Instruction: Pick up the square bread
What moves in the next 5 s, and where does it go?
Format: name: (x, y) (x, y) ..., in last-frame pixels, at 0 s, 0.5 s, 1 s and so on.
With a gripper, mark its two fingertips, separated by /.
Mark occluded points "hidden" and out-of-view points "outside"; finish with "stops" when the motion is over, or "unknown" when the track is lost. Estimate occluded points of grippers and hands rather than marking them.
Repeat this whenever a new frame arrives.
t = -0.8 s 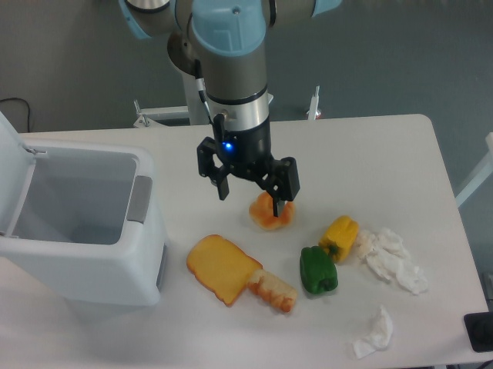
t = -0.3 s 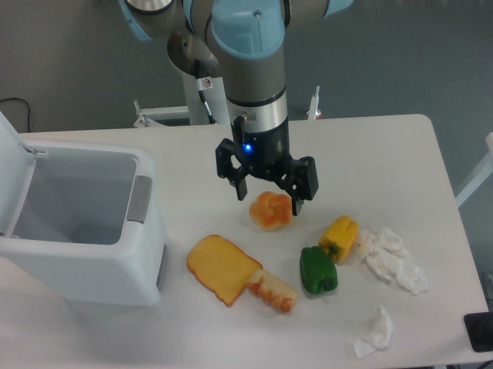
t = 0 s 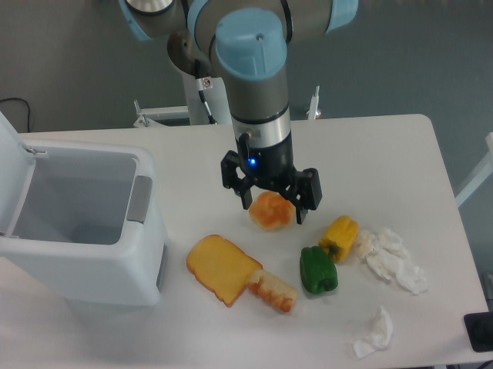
gripper: (300, 218)/(250, 205) (296, 228)/(248, 218) (293, 241)/(246, 239) (280, 255)/(234, 260) (279, 263)/(236, 274) (279, 265)/(237, 278) (285, 268)/(244, 282) (291, 274)/(254, 293) (293, 274)/(256, 294) (286, 279)/(260, 293) (278, 283)/(268, 288)

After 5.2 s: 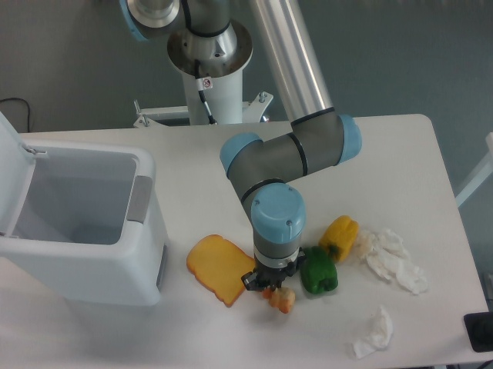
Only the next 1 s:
toasted oblong bread piece: (277, 293) (279, 285) (277, 275)
gripper: (278, 283)/(270, 287) (281, 279)/(275, 281) (282, 264)/(275, 264)

